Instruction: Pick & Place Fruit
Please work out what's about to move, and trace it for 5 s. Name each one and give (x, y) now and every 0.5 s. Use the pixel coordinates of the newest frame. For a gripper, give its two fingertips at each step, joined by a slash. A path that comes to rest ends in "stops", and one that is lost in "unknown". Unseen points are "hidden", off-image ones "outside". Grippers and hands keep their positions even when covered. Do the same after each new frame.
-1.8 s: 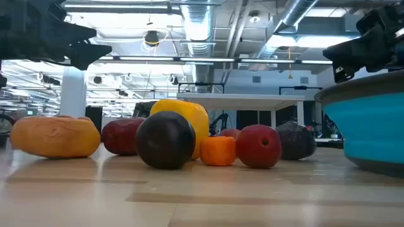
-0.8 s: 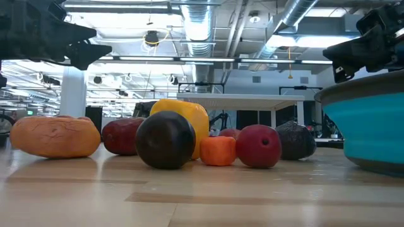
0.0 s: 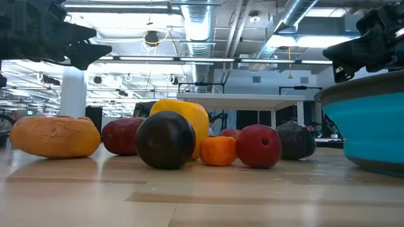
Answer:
teal bowl with grey rim: (381, 122) (381, 122) (381, 122) (381, 122) (375, 99) (366, 71) (348, 50) (289, 63) (229, 75) (206, 80) (207, 79)
robot's left gripper: (112, 50)/(97, 35) (112, 49)/(97, 34) (112, 47)/(97, 32) (112, 45)/(97, 29) (111, 41)/(96, 25) (111, 40)/(96, 24) (111, 39)/(96, 23) (111, 33)/(96, 16) (116, 43)/(102, 27) (117, 41)/(103, 23) (117, 40)/(103, 22)
robot's right gripper: (327, 51)/(324, 54) (325, 44)/(322, 48) outside (314, 26)/(312, 30) (341, 99)/(322, 106) (356, 116)/(353, 117) (300, 41)/(299, 44) (228, 51)/(229, 53) (226, 77)/(229, 80) (228, 77)/(231, 81) (225, 74)/(233, 83)

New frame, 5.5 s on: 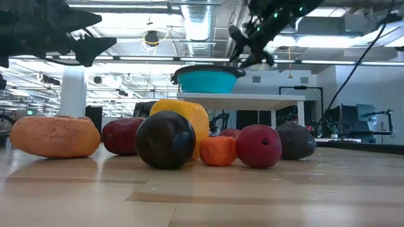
robot's left gripper: (117, 41)/(102, 21) (117, 42)/(103, 20) (117, 40)/(102, 18) (116, 37)/(102, 15) (118, 41)/(104, 19) (120, 42)/(105, 21) (113, 8)/outside outside outside outside outside
robot's right gripper: (230, 62)/(238, 67) (252, 28)/(259, 31) (283, 35)/(282, 40) (290, 99)/(287, 104) (287, 148)/(276, 141) (278, 115)/(272, 127) outside outside outside outside outside

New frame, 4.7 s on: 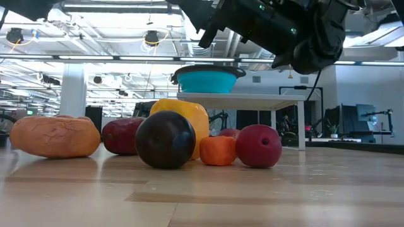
dark avocado: hidden hidden hidden hidden hidden hidden hidden (193, 0) (193, 7) (194, 34) (208, 47)
robot's left gripper: outside outside outside outside outside outside (169, 11)/outside (169, 8)/outside (173, 19)/outside (154, 64)/(150, 63) (149, 67)/(147, 64)
robot's right gripper: outside outside outside outside outside/(167, 11) outside (145, 7)/outside (141, 9)/outside (142, 26)/(152, 19) (192, 22)/(202, 30) (198, 59)/(208, 65)

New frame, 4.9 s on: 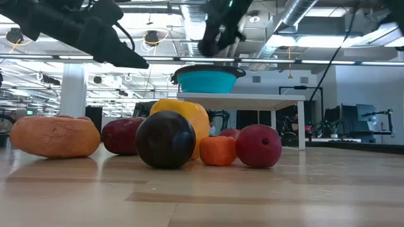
red pomegranate: (259, 146) (259, 146) (259, 146) (259, 146) (259, 146) (259, 146) (259, 146) (257, 146) (256, 146) (251, 146) (234, 146)
small orange fruit: (218, 151) (218, 151) (218, 151) (218, 151) (218, 151) (218, 151) (218, 151) (217, 151) (216, 151) (212, 151) (196, 150)
yellow bell pepper: (180, 129) (180, 129) (180, 129) (180, 129) (180, 129) (180, 129) (180, 129) (180, 129) (180, 129) (178, 129) (169, 130)
robot's left gripper: (149, 67)/(147, 64) (149, 67)/(147, 64) (149, 67)/(147, 64) (149, 67)/(147, 64) (149, 67)/(147, 64) (149, 67)/(147, 64) (149, 67)/(147, 64) (149, 67)/(147, 64) (147, 71)/(144, 67) (144, 78)/(142, 72) (145, 77)/(143, 71)
robot's right gripper: (201, 50)/(211, 55) (198, 84)/(207, 89) (196, 91)/(206, 96) (193, 89)/(205, 95) (190, 87)/(204, 95) (188, 77)/(203, 86) (205, 50)/(218, 50) (217, 53)/(221, 49) (251, 105)/(264, 104) (225, 142)/(248, 140) (226, 149)/(244, 145)

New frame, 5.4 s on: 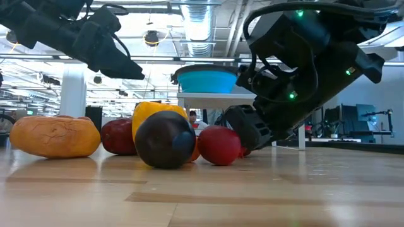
small reddish fruit: (238, 143) (225, 73) (214, 24) (212, 57) hidden hidden hidden hidden hidden hidden hidden
robot's left gripper: (145, 77)/(143, 71) (145, 77)/(143, 71) (145, 76)/(143, 70) (146, 75)/(144, 69) (146, 75)/(144, 68) (146, 75)/(144, 68) (146, 75)/(144, 68) (146, 75)/(144, 68) (146, 75)/(143, 69) (142, 68)/(133, 61) (157, 82)/(139, 79)
robot's right gripper: (229, 154)/(240, 149) (223, 92)/(233, 95) (201, 31)/(209, 33) (207, 74)/(214, 75) (209, 88)/(217, 88) (211, 89)/(220, 89) (211, 88)/(220, 89) (209, 87)/(219, 89) (204, 61)/(213, 61) (195, 30)/(199, 31) (240, 97)/(249, 91)

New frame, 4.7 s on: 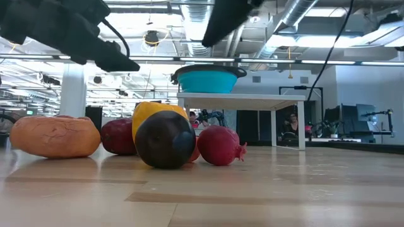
yellow bell pepper: (161, 130) (161, 130) (162, 130) (162, 130) (160, 130) (159, 126) (175, 9) hidden hidden hidden hidden
robot's left gripper: (139, 69)/(125, 60) (178, 84)/(154, 82) (184, 114)/(162, 119) (181, 117)/(162, 121) (180, 121)/(160, 125) (180, 116)/(165, 116) (186, 13)/outside outside outside outside outside
robot's right gripper: (204, 46)/(209, 46) (248, 116)/(260, 111) (230, 110)/(241, 107) (227, 109)/(239, 106) (226, 108)/(238, 105) (225, 112)/(237, 108) (233, 73)/(246, 67) outside outside outside outside

